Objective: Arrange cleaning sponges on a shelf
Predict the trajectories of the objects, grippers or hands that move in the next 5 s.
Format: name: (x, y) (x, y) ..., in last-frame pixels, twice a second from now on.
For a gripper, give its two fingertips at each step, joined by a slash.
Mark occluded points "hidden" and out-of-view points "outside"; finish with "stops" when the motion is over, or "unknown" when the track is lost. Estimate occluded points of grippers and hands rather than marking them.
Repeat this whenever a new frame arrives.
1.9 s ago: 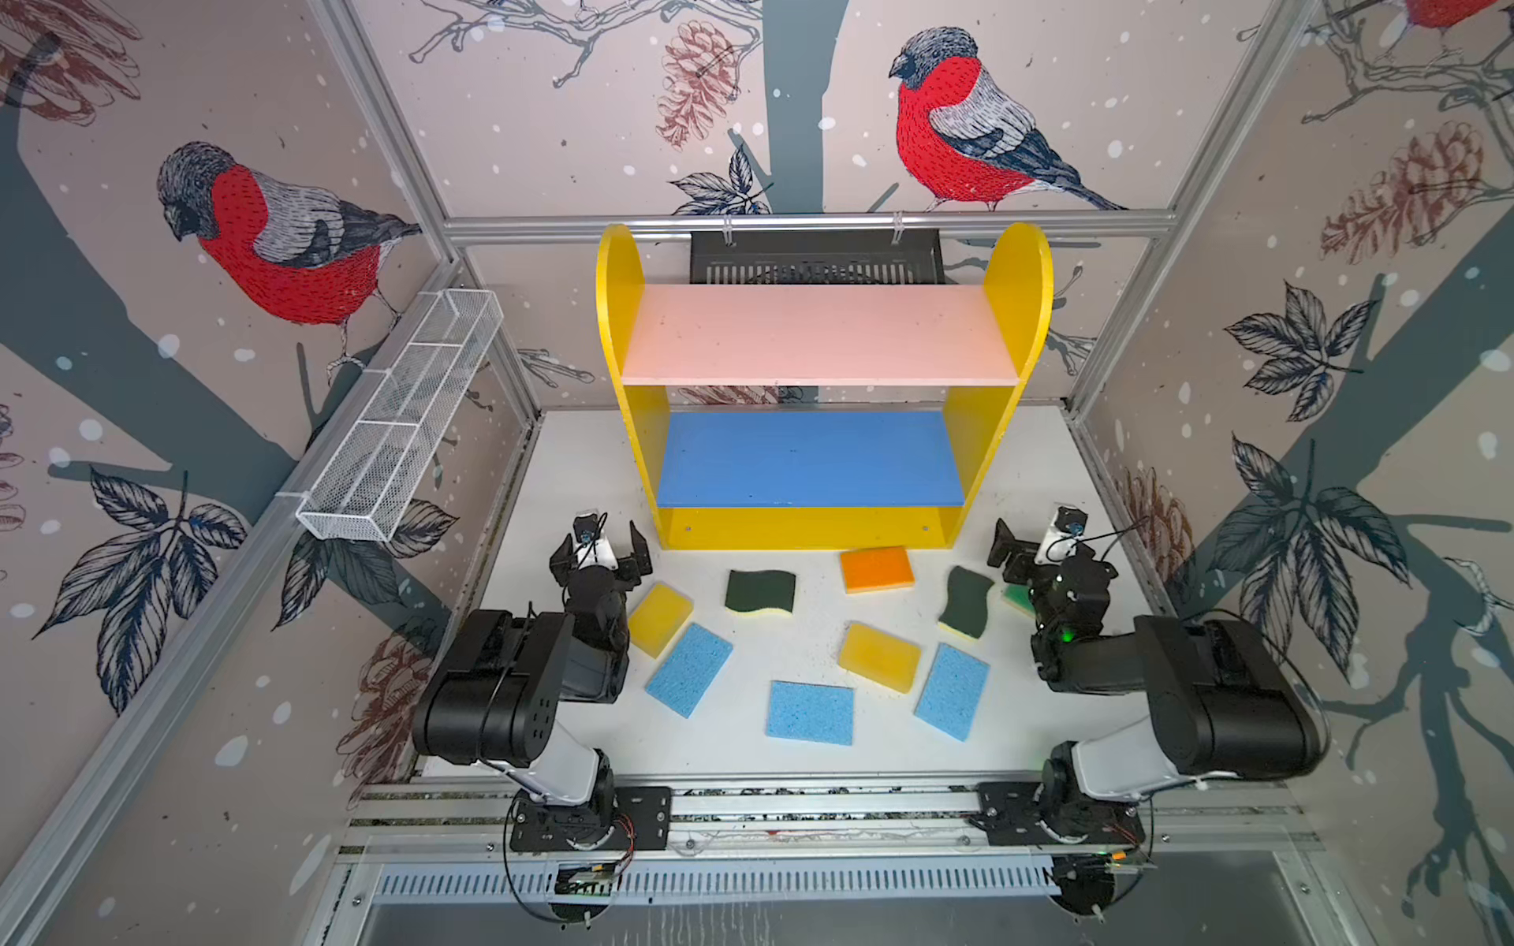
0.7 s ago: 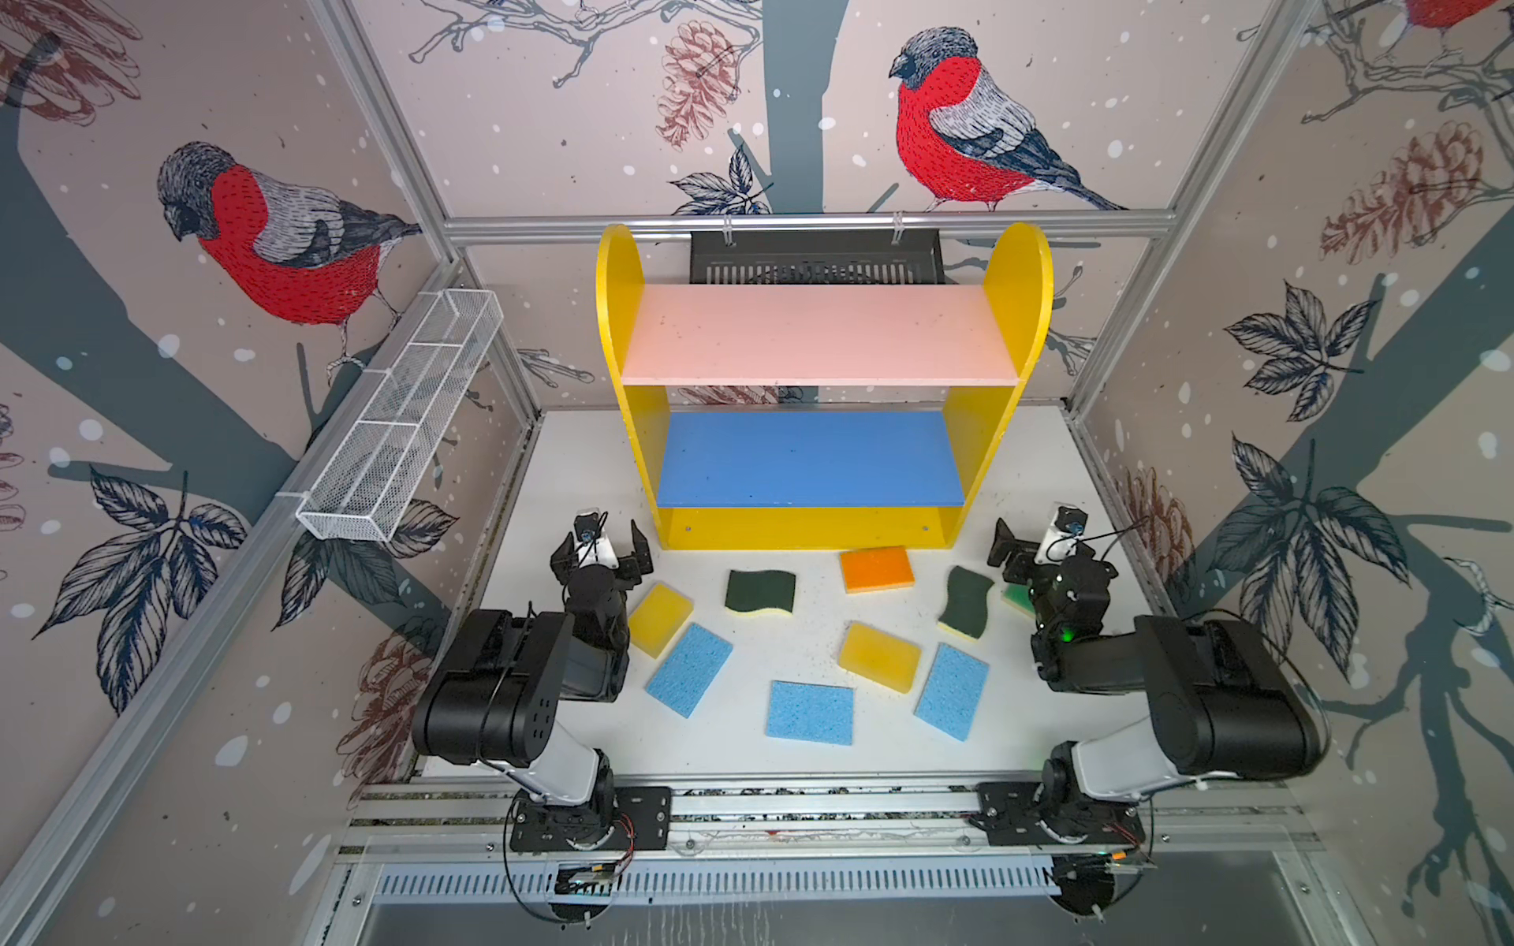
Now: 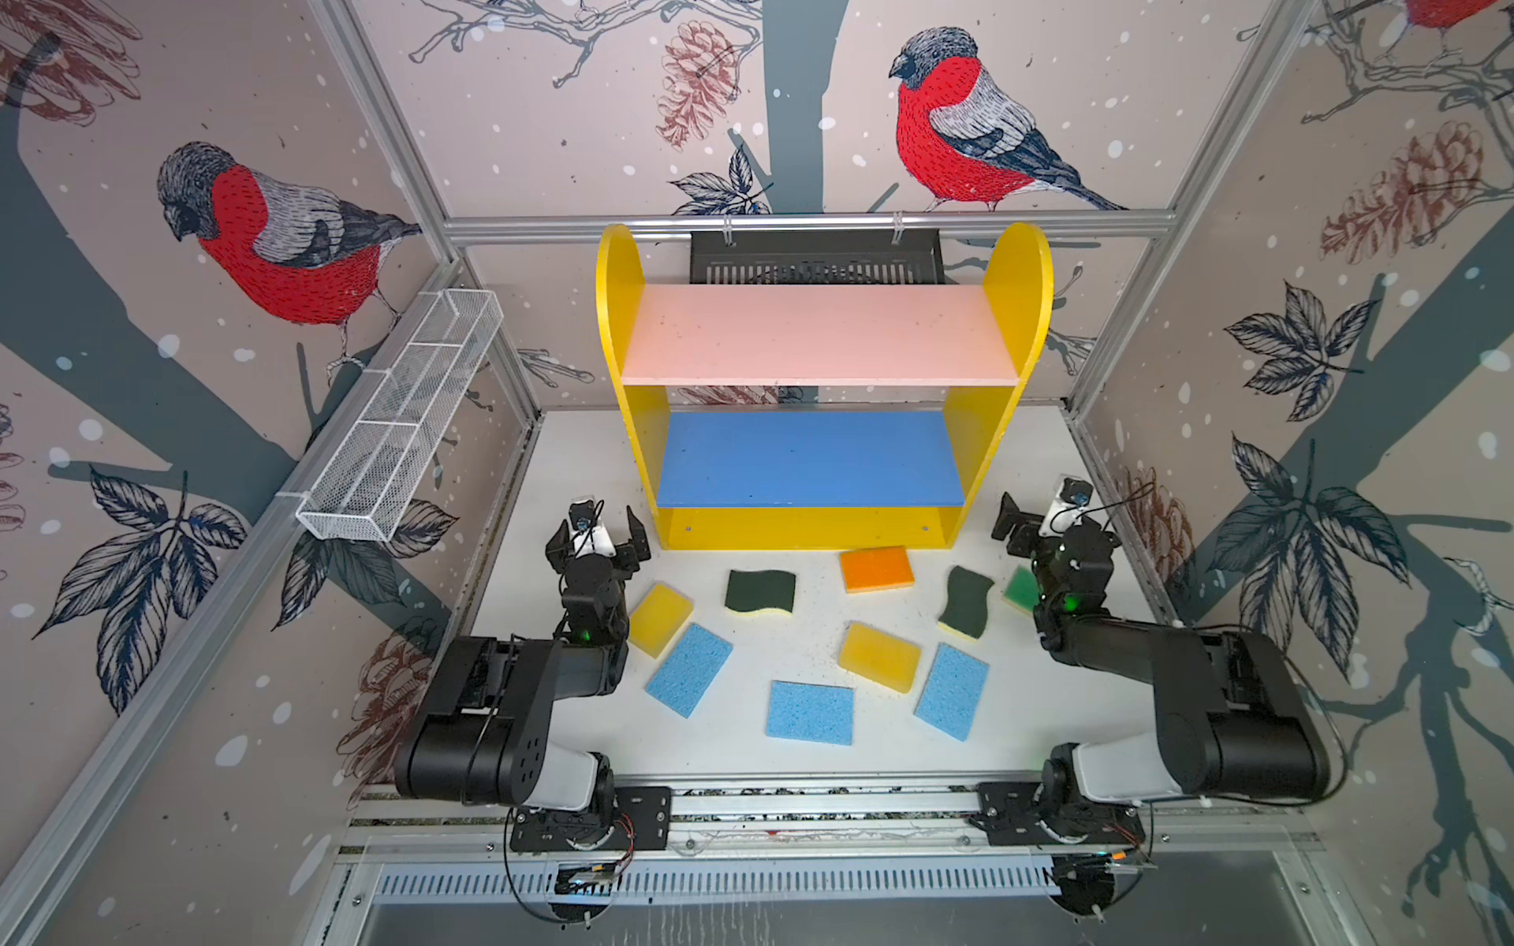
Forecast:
yellow sponge: (658, 617) (658, 617) (658, 617) (658, 617) (658, 617) hidden hidden (629, 615) stops
robot's left gripper: (569, 521)/(628, 509) (559, 517)/(619, 494) (599, 557)/(657, 539) (610, 576)/(661, 560) (632, 600)/(672, 587) (657, 613)/(678, 607) (633, 611)/(645, 604) (618, 595)/(629, 586) (615, 565)/(633, 552) (570, 618)/(603, 589) (585, 627)/(617, 600)
robot's right gripper: (1003, 496)/(1063, 506) (1015, 486)/(1078, 504) (1006, 492)/(1066, 514) (984, 506)/(1041, 527) (964, 516)/(1020, 536) (959, 521)/(1014, 541) (954, 524)/(1009, 543) (945, 528)/(1001, 545) (943, 528)/(999, 543) (931, 535)/(986, 546) (929, 539)/(984, 550)

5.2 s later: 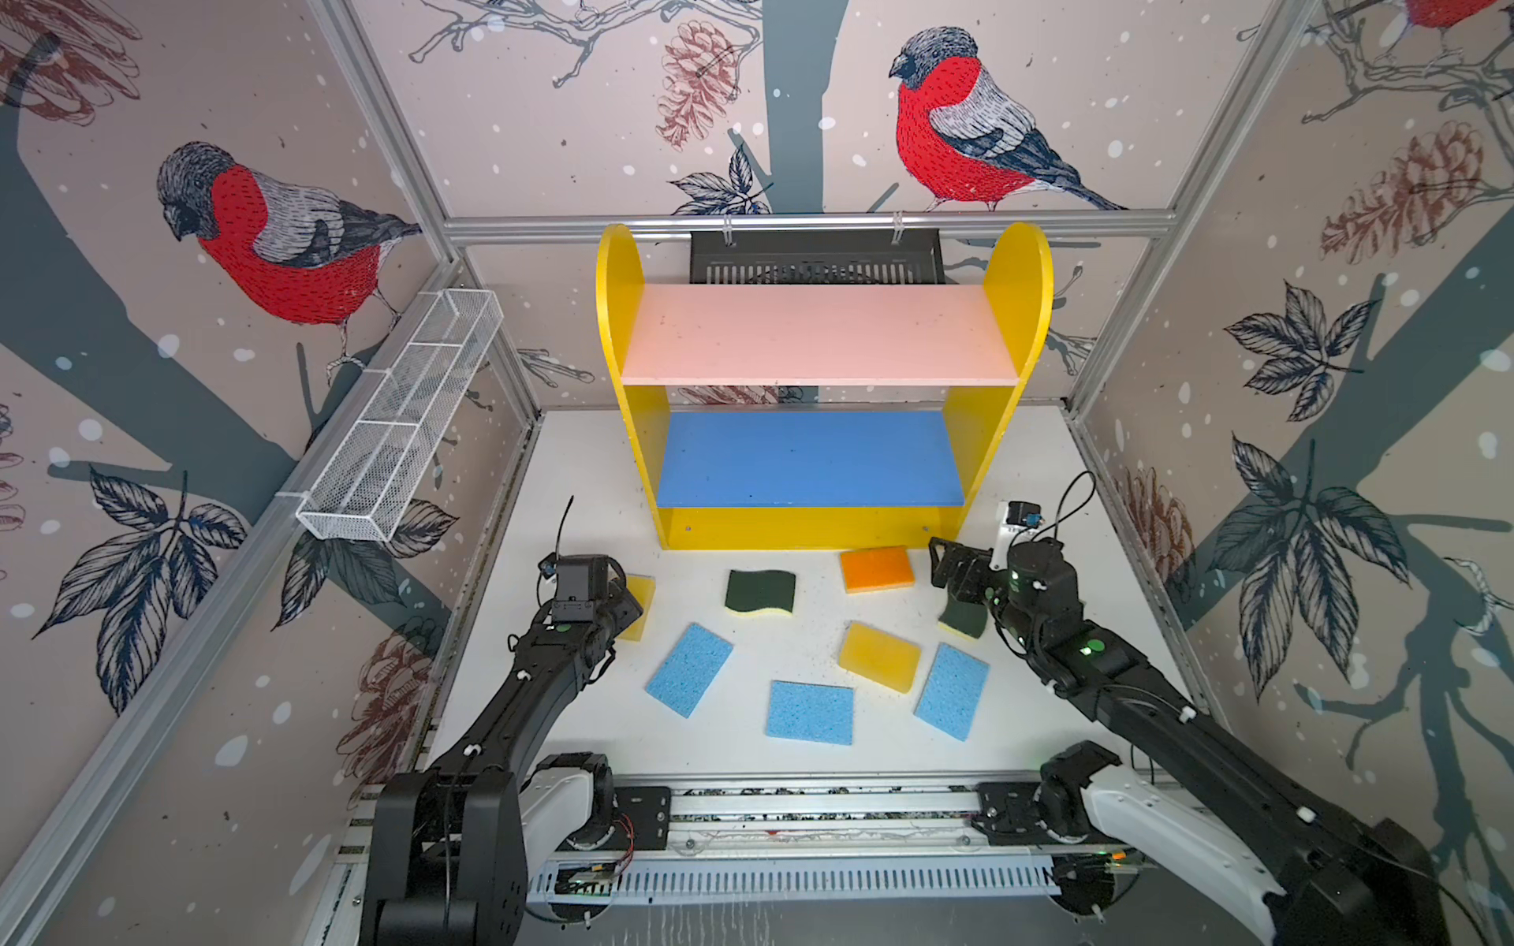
robot's left gripper: (593, 622)/(625, 596) (624, 629)/(653, 605) (614, 616)/(652, 589) (616, 630)/(657, 598) (619, 626)/(662, 594) (623, 623)/(666, 593) (614, 621)/(663, 587) (621, 619)/(671, 588) (623, 621)/(667, 591) (618, 628)/(656, 605) (620, 625)/(652, 609)

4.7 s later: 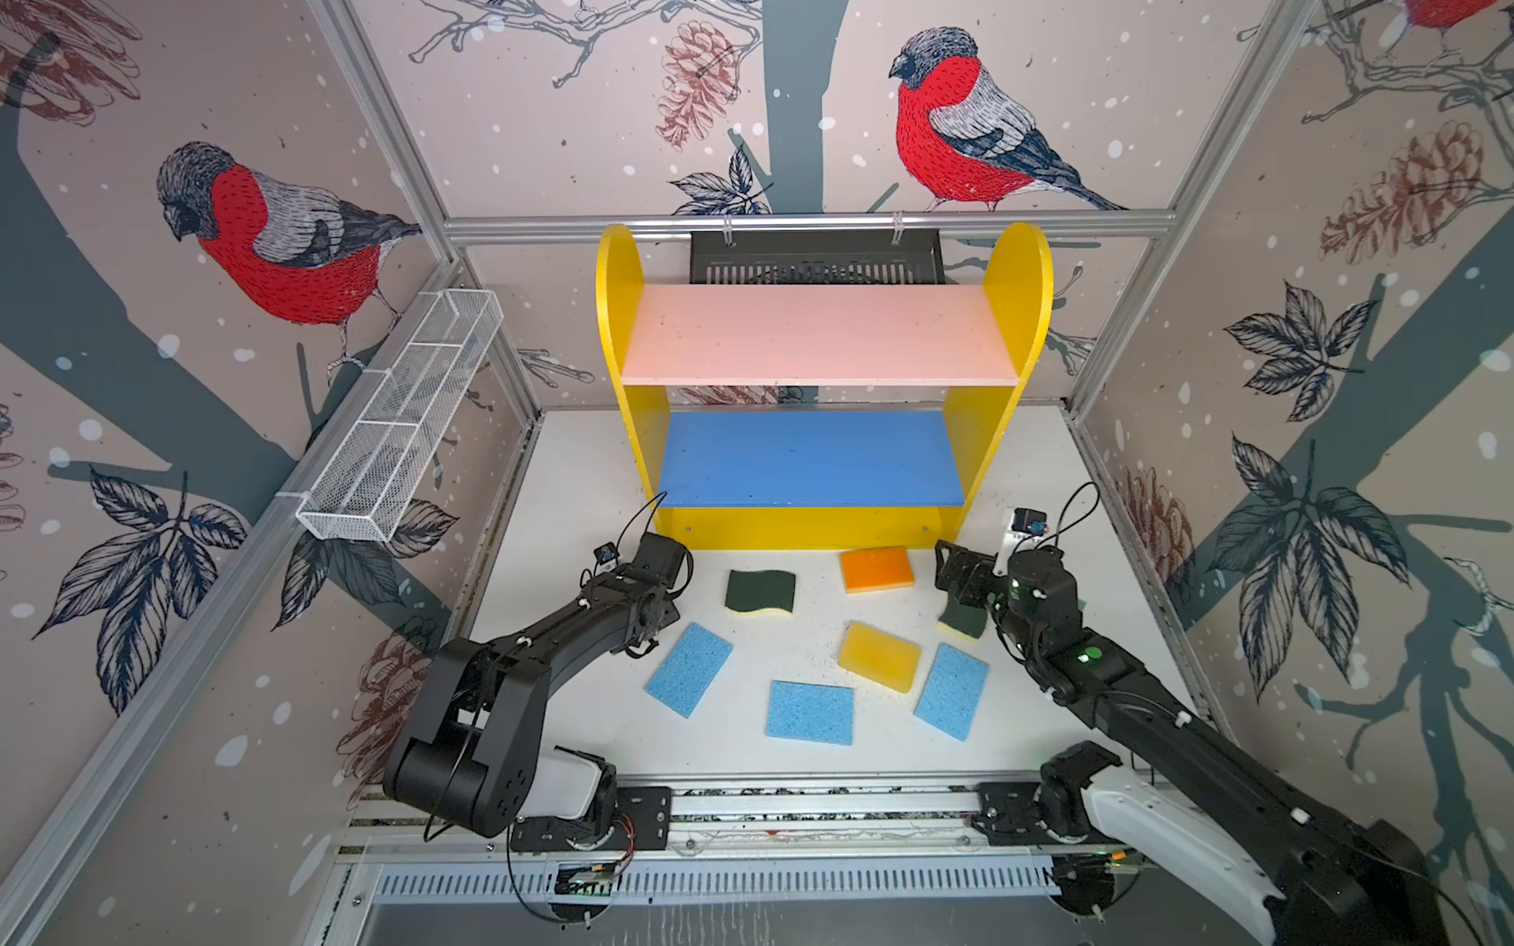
yellow sponge: hidden hidden hidden (645, 470) (673, 372) (689, 318) (698, 312) stops
robot's left gripper: (618, 628)/(653, 608) (621, 618)/(653, 603) (616, 582)/(649, 566) (624, 512)/(664, 502) (631, 407)/(680, 405) (652, 338)/(698, 340) (670, 333)/(713, 335) (673, 334)/(719, 335) stops
robot's right gripper: (938, 543)/(993, 556) (938, 543)/(993, 556) (925, 535)/(979, 545) (887, 527)/(942, 524) (885, 522)/(943, 516) stops

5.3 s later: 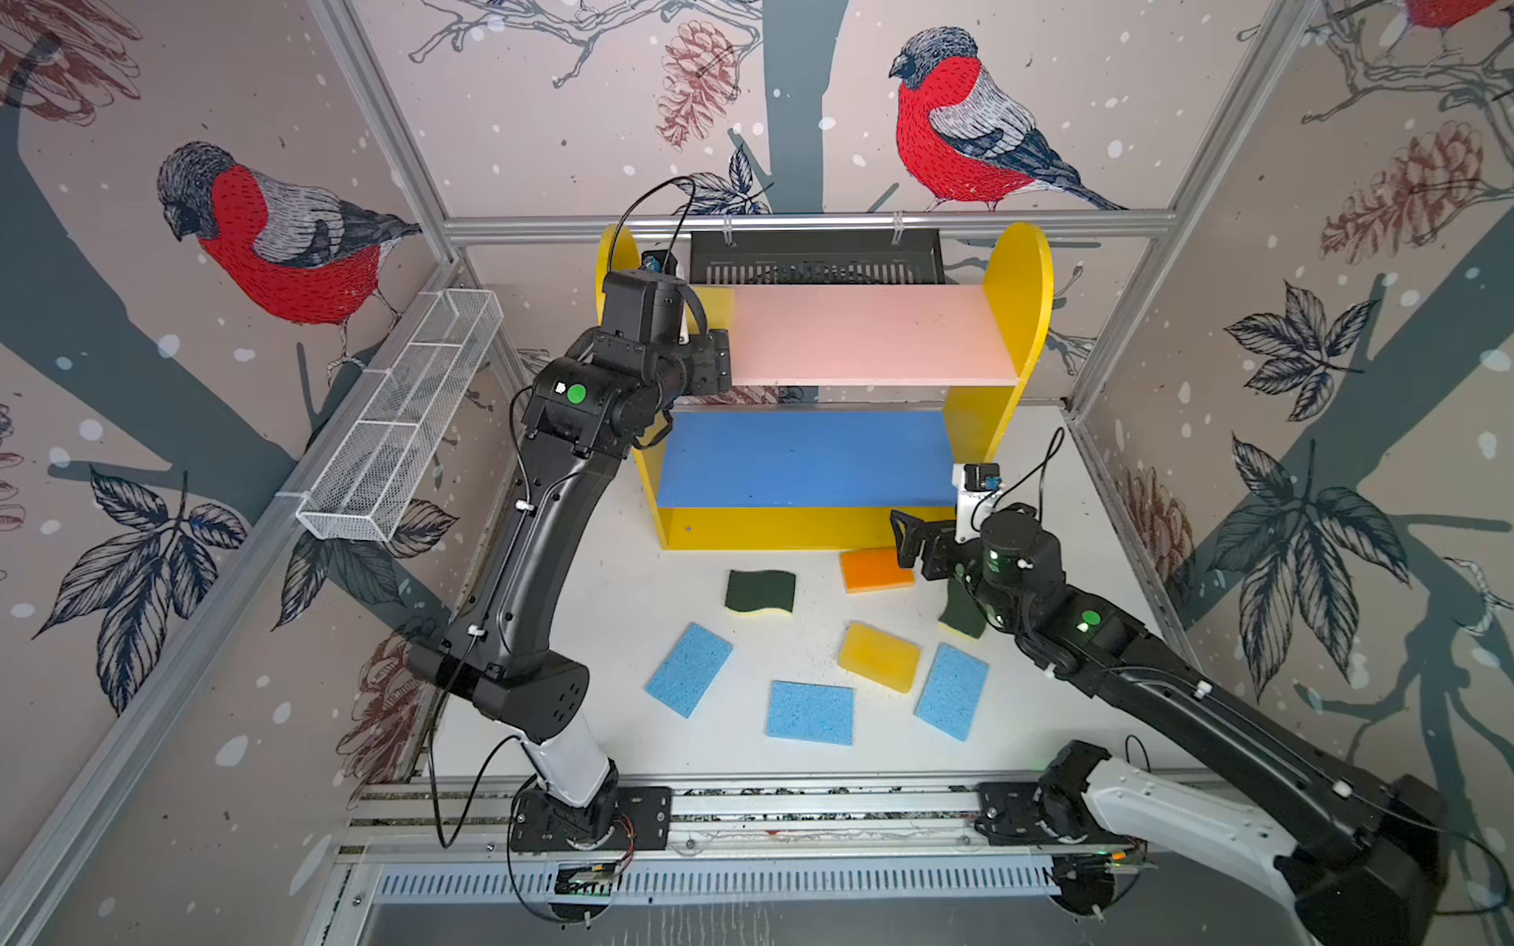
robot's left gripper: (664, 350)/(722, 349) (659, 368)/(717, 369) (662, 347)/(721, 349) (666, 348)/(727, 353) (682, 342)/(740, 348) (687, 345)/(744, 351) (665, 345)/(725, 350) (659, 410)/(713, 415) (663, 536)/(709, 538) (687, 609)/(727, 609) (702, 606)/(738, 605)
robot's right gripper: (891, 514)/(952, 508) (904, 516)/(966, 513) (902, 515)/(965, 513) (908, 516)/(971, 515) (911, 517)/(974, 517) (910, 519)/(972, 518) (909, 518)/(972, 517) (907, 525)/(969, 525) (895, 570)/(956, 572) (901, 599)/(961, 605) (903, 607)/(961, 616)

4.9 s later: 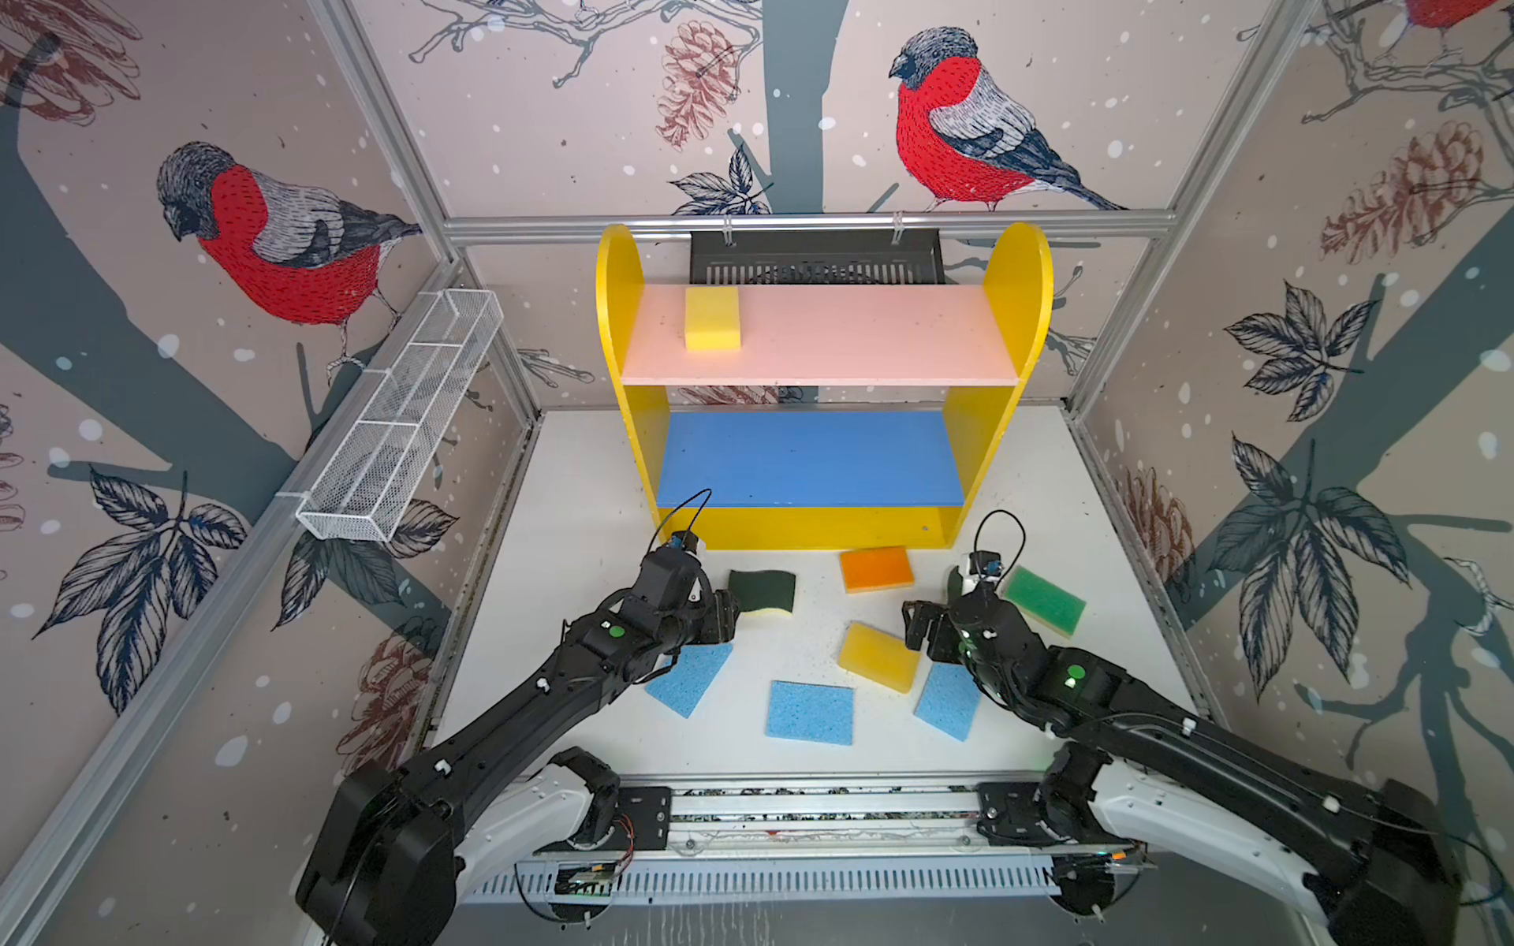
dark green wavy sponge: (759, 591) (759, 591) (763, 591) (778, 591) (802, 591) stops
robot's left gripper: (702, 607)/(739, 606) (711, 597)/(744, 594) (724, 596)/(757, 592) (747, 604)/(779, 603) (777, 617)/(808, 620) (763, 599)/(803, 611) (764, 584)/(807, 606) (774, 597)/(816, 621) (772, 597)/(812, 622) (781, 593)/(818, 620) (786, 601)/(823, 630)

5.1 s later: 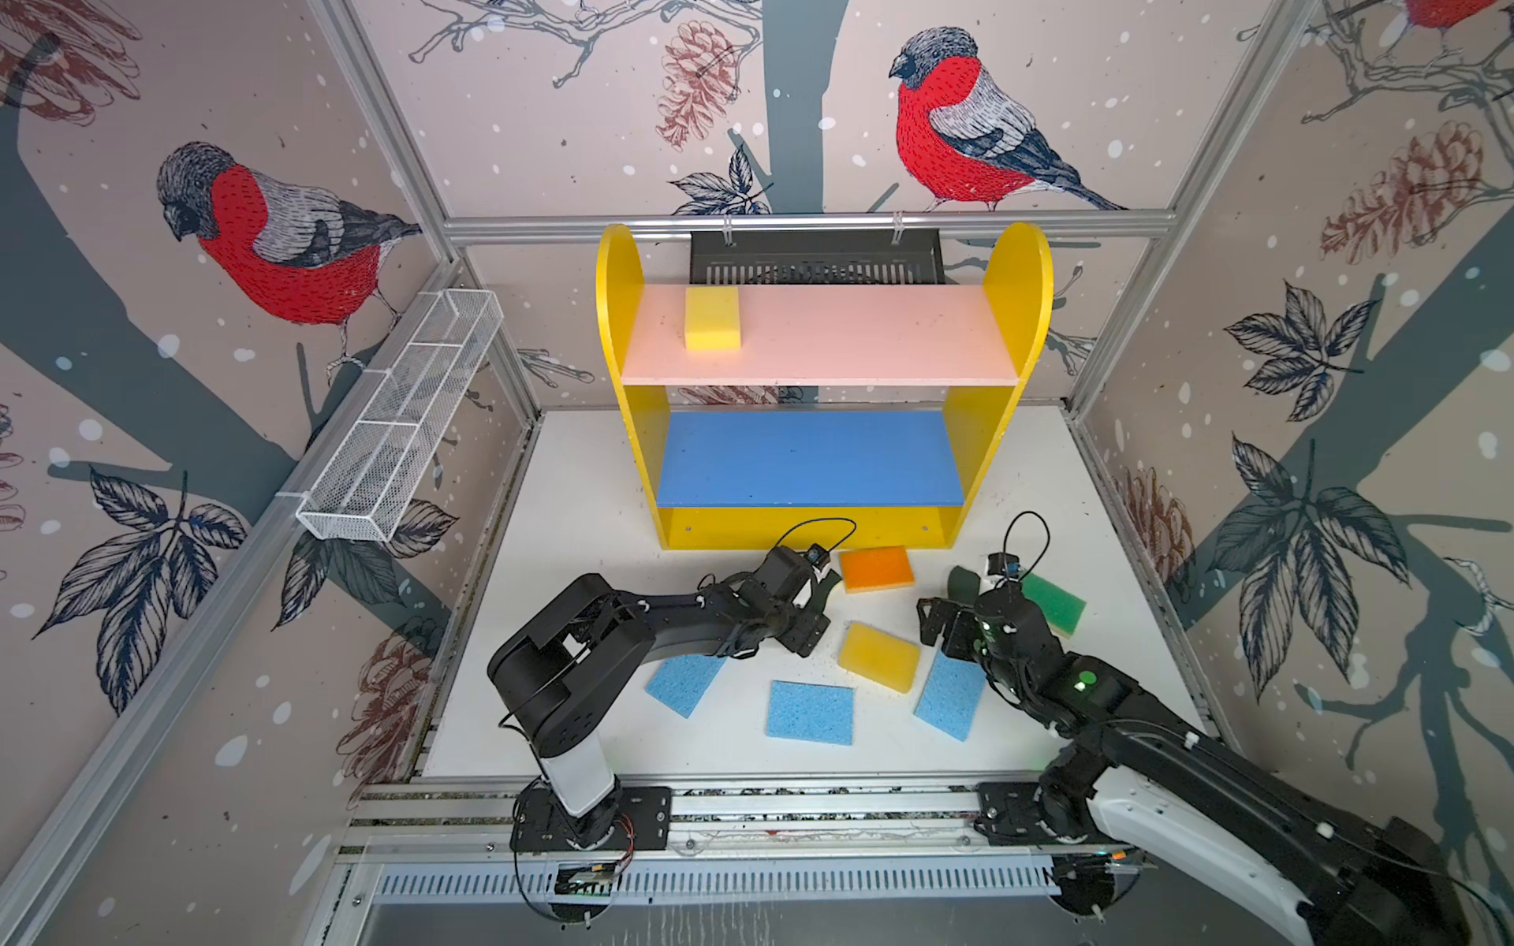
dark green wavy sponge: (809, 594) (809, 594) (809, 594) (800, 598) (803, 580) (818, 532) (835, 422) (840, 332) (830, 325) stops
robot's left gripper: (786, 601)/(822, 630) (785, 601)/(820, 629) (785, 602)/(816, 625) (775, 616)/(802, 633) (787, 604)/(816, 622) (788, 552)/(821, 569) (807, 449)/(848, 467) (823, 360)/(864, 370) (809, 355)/(850, 363) (799, 343)/(840, 348) (804, 340)/(847, 346)
robot's right gripper: (919, 603)/(974, 615) (920, 602)/(975, 615) (920, 601)/(976, 614) (920, 603)/(975, 615) (920, 593)/(974, 604) (921, 575)/(976, 582) stops

